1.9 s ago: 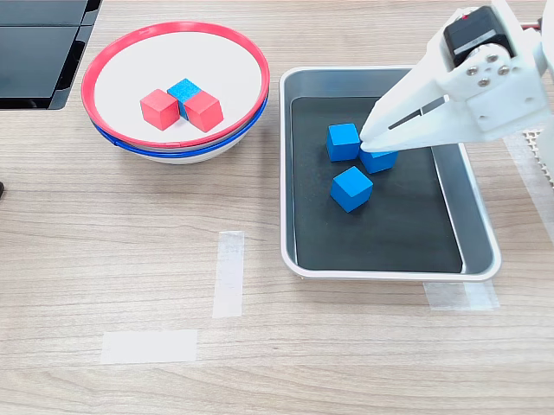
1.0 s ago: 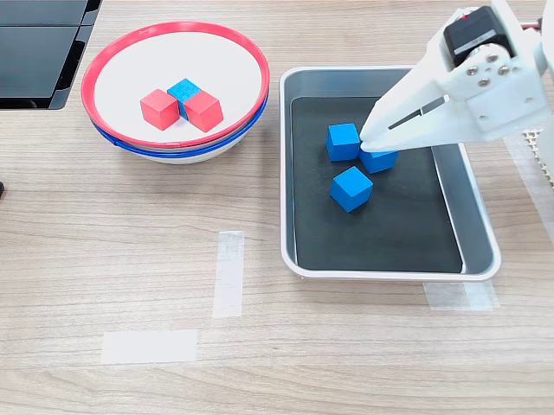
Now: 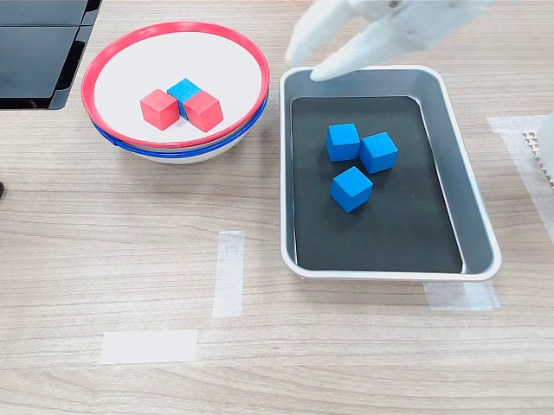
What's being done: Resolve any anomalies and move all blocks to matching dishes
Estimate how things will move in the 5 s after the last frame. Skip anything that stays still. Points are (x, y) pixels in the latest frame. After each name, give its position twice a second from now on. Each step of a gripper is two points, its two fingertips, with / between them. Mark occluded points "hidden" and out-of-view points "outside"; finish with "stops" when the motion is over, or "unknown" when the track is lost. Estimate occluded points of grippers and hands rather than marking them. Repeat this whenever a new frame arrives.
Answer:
red-rimmed white bowl: (175, 88) (173, 83) (170, 77) (158, 74) (131, 79) (104, 83) (123, 185) (138, 266) stops
red cube: (159, 109) (159, 106) (159, 102) (146, 104) (116, 117) (87, 129) (107, 226) (124, 303) stops
red cube: (203, 111) (202, 104) (201, 98) (190, 97) (164, 104) (138, 112) (155, 206) (170, 280) (170, 280) (170, 281) (169, 288)
blue cube: (184, 98) (183, 92) (181, 87) (167, 85) (135, 92) (103, 99) (121, 194) (135, 270) stops
gripper: (308, 65)/(295, 57) (270, 89)/(251, 86) (250, 82)/(237, 80) (241, 87)/(239, 86) (232, 38)/(232, 38) (203, 59)/(203, 59) (201, 192)/(201, 192) (240, 218)/(239, 219) (276, 164)/(261, 169) (203, 184)/(169, 185) (161, 240)/(122, 236)

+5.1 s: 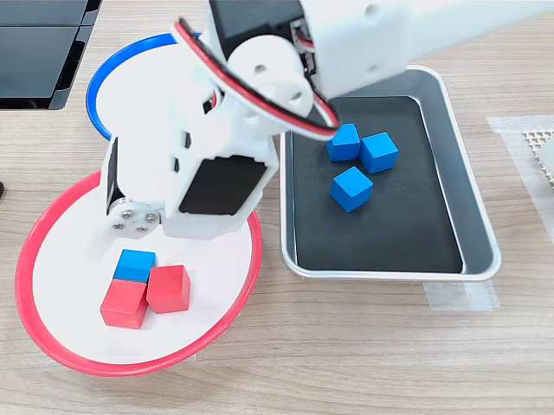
red cube: (169, 289) (164, 303) stops
blue cube: (135, 270) (134, 268) (152, 258) (177, 138) (196, 85) (169, 113) (169, 113) (169, 113) (167, 113) (163, 113) (157, 111)
blue cube: (351, 189) (351, 189) (351, 189) (351, 189) (351, 189) (351, 189) (351, 189) (353, 188) (319, 168) (228, 124) (193, 106)
gripper: (157, 251)/(118, 247) (157, 256)/(122, 252) (156, 252)/(150, 251) (188, 142)/(184, 141) (203, 69)/(189, 69) (301, 47)/(292, 51) (367, 149)/(347, 164) (357, 174)/(342, 190) (337, 142)/(335, 143) (222, 58)/(213, 60) (298, 38)/(277, 47)

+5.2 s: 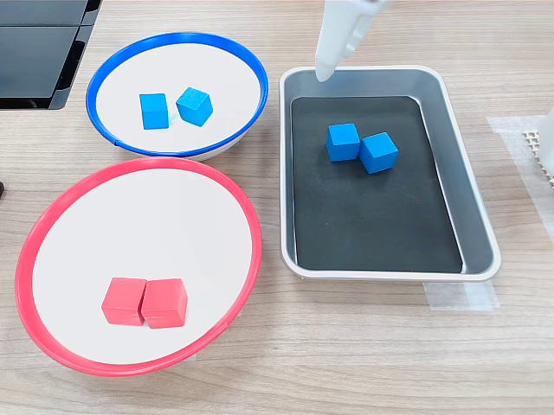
blue cube: (343, 142) (344, 147) (345, 148) (325, 115) (257, 107) (183, 122) stops
blue cube: (378, 153) (378, 153) (379, 153) (379, 153) (379, 153) (379, 153) (379, 153) (379, 153) (367, 151) (304, 141) (242, 131)
gripper: (340, 53)/(327, 66) (337, 120)/(335, 139) (339, 135)/(339, 155) (342, 124)/(341, 126) (221, 87)/(219, 89) (207, 100)/(188, 114) (351, 71)/(346, 93) (364, 127)/(368, 155) (371, 138)/(374, 163) (363, 134)/(363, 136) (226, 85)/(224, 87)

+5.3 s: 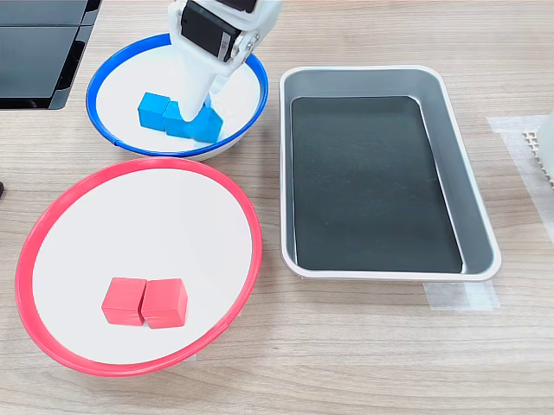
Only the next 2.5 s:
gripper: (213, 92)/(199, 105) (189, 72)/(186, 71) (342, 100)/(342, 100) (371, 113)/(371, 113) stops

